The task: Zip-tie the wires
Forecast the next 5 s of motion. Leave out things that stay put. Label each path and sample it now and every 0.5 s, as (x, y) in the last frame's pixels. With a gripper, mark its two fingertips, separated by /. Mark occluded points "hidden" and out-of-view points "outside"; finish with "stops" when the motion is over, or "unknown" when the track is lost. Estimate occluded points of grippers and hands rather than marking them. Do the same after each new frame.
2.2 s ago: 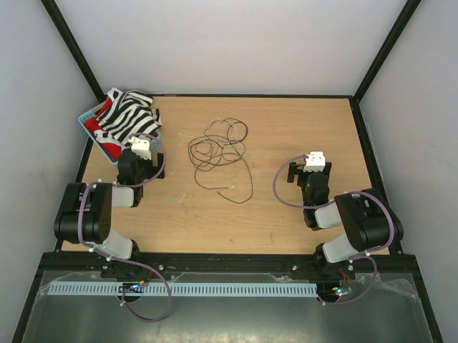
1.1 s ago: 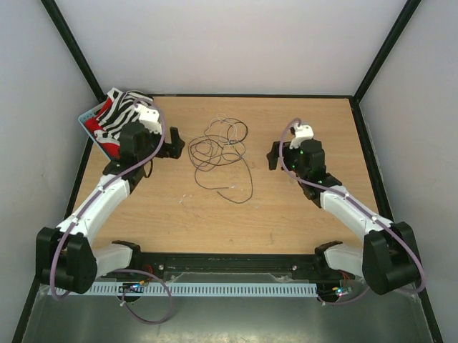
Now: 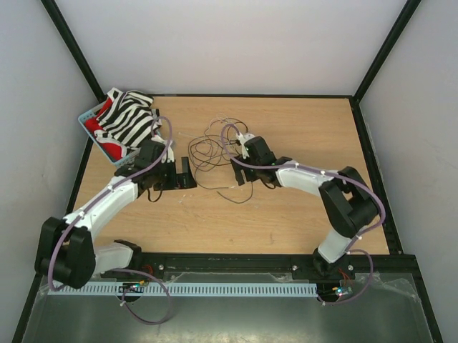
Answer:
grey wire: (226, 176) (226, 176) (226, 176) (225, 170) (223, 150) (229, 114) (226, 103) stops
robot's left gripper: (174, 186)/(196, 184) (176, 185)/(197, 182) (175, 189)/(196, 186) (177, 189)/(198, 188) (180, 171)/(198, 176) (173, 159)/(194, 163) (183, 154)/(203, 155) (192, 161)/(210, 155) (199, 146)/(215, 139) (205, 147)/(218, 142) (211, 138)/(219, 135)
robot's right gripper: (237, 178)/(253, 171) (227, 199)/(237, 191) (222, 201)/(227, 196) (230, 190)/(230, 190) (230, 117)/(230, 117) (214, 47)/(214, 47) (212, 48)/(212, 48) (214, 52)/(214, 52) (215, 55)/(215, 55) (214, 59)/(214, 59) (214, 60)/(214, 60)

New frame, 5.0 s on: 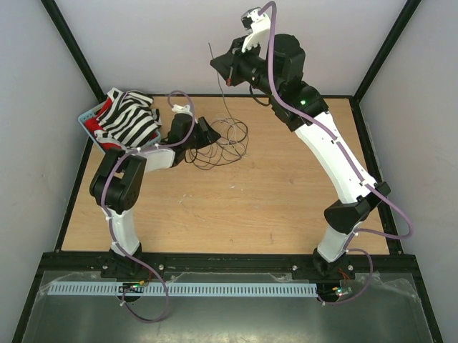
grey wire: (225, 105) (225, 106) (225, 107) (230, 111) (236, 136) (233, 182) (237, 201) (240, 200) (242, 199) (243, 199) (243, 196)
robot's left gripper: (211, 139)/(219, 135) (211, 138)/(220, 135) (214, 138)/(220, 136) (215, 132)/(216, 132) (181, 109)/(181, 109) (159, 170)/(159, 170) (161, 196)/(161, 196) (160, 198)/(160, 198) (161, 191)/(162, 191) (164, 192)/(164, 191) (161, 191)/(167, 189)
robot's right gripper: (214, 60)/(214, 60) (213, 61)/(213, 61) (213, 63)/(213, 63) (218, 66)/(218, 66) (278, 77)/(278, 77) (316, 142)/(316, 142) (328, 165)/(328, 165) (327, 176)/(327, 176) (326, 179)/(326, 179) (320, 175)/(325, 176) (305, 167)/(318, 169)

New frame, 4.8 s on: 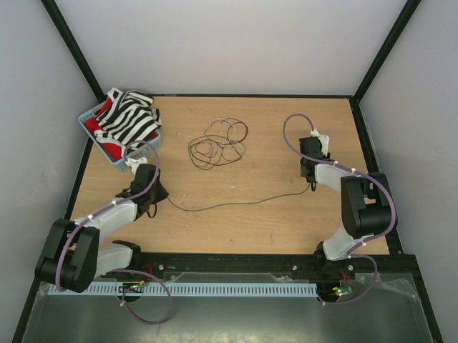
grey wire: (244, 199) (242, 191) (241, 184) (241, 182) (241, 182) (241, 182) (241, 182) (241, 182) (239, 190) (233, 195) (231, 196)
robot's left gripper: (162, 192)/(164, 191) (158, 189)/(171, 183) (158, 176)/(177, 168) (154, 160)/(175, 154) (156, 159)/(176, 155) (178, 180)/(195, 178) (189, 180)/(201, 181) (193, 184)/(195, 184) (192, 198)/(192, 198) (179, 207)/(184, 207) (163, 193)/(179, 191)
robot's right gripper: (311, 173)/(322, 174) (293, 160)/(310, 163) (277, 154)/(294, 156) (251, 135)/(266, 136) (233, 138)/(246, 139) (236, 149)/(250, 149) (248, 140)/(263, 140) (256, 139)/(272, 139) (257, 145)/(272, 144) (247, 153)/(262, 153) (235, 130)/(250, 129)

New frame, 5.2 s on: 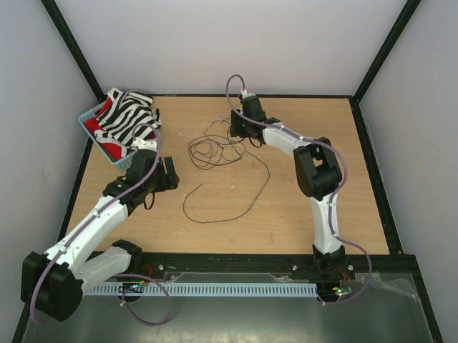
white wire: (228, 136) (228, 136) (232, 109) (237, 82) (241, 64) (241, 84) (248, 95) (243, 115) (252, 133) (252, 141) (244, 145)
robot's left gripper: (159, 181)/(177, 179) (160, 178)/(177, 176) (155, 136)/(177, 133) (166, 108)/(181, 102) (187, 100)/(202, 103) (210, 108)/(225, 117) (230, 124)/(230, 124) (200, 106)/(201, 106) (216, 116)/(216, 116) (241, 101)/(242, 101) (233, 96)/(234, 96)
robot's right gripper: (231, 132)/(243, 132) (235, 139)/(235, 139) (229, 85)/(229, 85) (235, 31)/(235, 31) (250, 22)/(250, 22) (250, 53)/(250, 53) (262, 58)/(262, 58) (269, 109)/(269, 109) (305, 137)/(306, 137) (281, 156)/(303, 151) (278, 157)/(300, 147)

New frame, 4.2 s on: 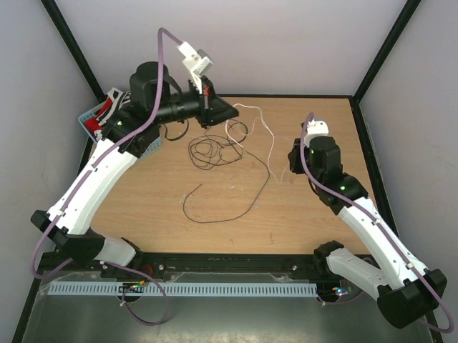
white wire: (256, 139) (249, 143) (242, 146) (234, 149) (236, 142) (233, 146) (231, 148) (233, 145) (236, 144) (239, 141) (246, 158)
robot's left gripper: (237, 110)/(237, 110) (238, 97)/(239, 98) (232, 96)/(232, 96) (226, 98)/(227, 99) (224, 102)/(225, 103) (222, 104)/(223, 104) (222, 104)/(223, 104) (223, 105)/(223, 105) (215, 107)/(215, 108) (152, 127)/(152, 127) (163, 170)/(163, 170)
robot's right gripper: (290, 154)/(295, 154) (281, 158)/(304, 152) (278, 154)/(301, 144) (256, 156)/(272, 140) (247, 143)/(259, 128) (251, 138)/(266, 123) (246, 150)/(256, 134) (247, 144)/(256, 132) (253, 137)/(253, 137) (315, 129)/(315, 129) (355, 145)/(355, 145)

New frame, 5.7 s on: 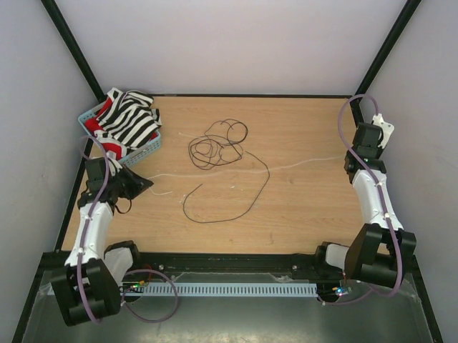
white wire: (250, 171) (262, 183) (262, 185) (259, 186) stops
thin dark purple wire: (212, 145) (212, 145) (212, 145) (212, 145) (212, 145) (212, 145) (212, 145) (212, 135) (212, 124) (213, 112) (220, 85)
robot's left gripper: (151, 183)/(151, 182) (173, 192)/(173, 192) (174, 201)/(174, 200) (173, 204)/(176, 202) (169, 202)/(179, 194) (155, 186)/(167, 177) (149, 160)/(163, 154) (152, 162)/(164, 156) (152, 162)/(164, 157) (148, 138)/(163, 132) (154, 111)/(168, 108)
robot's right gripper: (367, 161)/(367, 161) (350, 168)/(350, 168) (339, 172)/(346, 175) (323, 164)/(345, 170) (311, 147)/(331, 153) (263, 141)/(282, 142) (216, 140)/(229, 140) (211, 142)/(222, 141) (217, 151)/(217, 151) (211, 96)/(211, 96) (225, 49)/(225, 49)

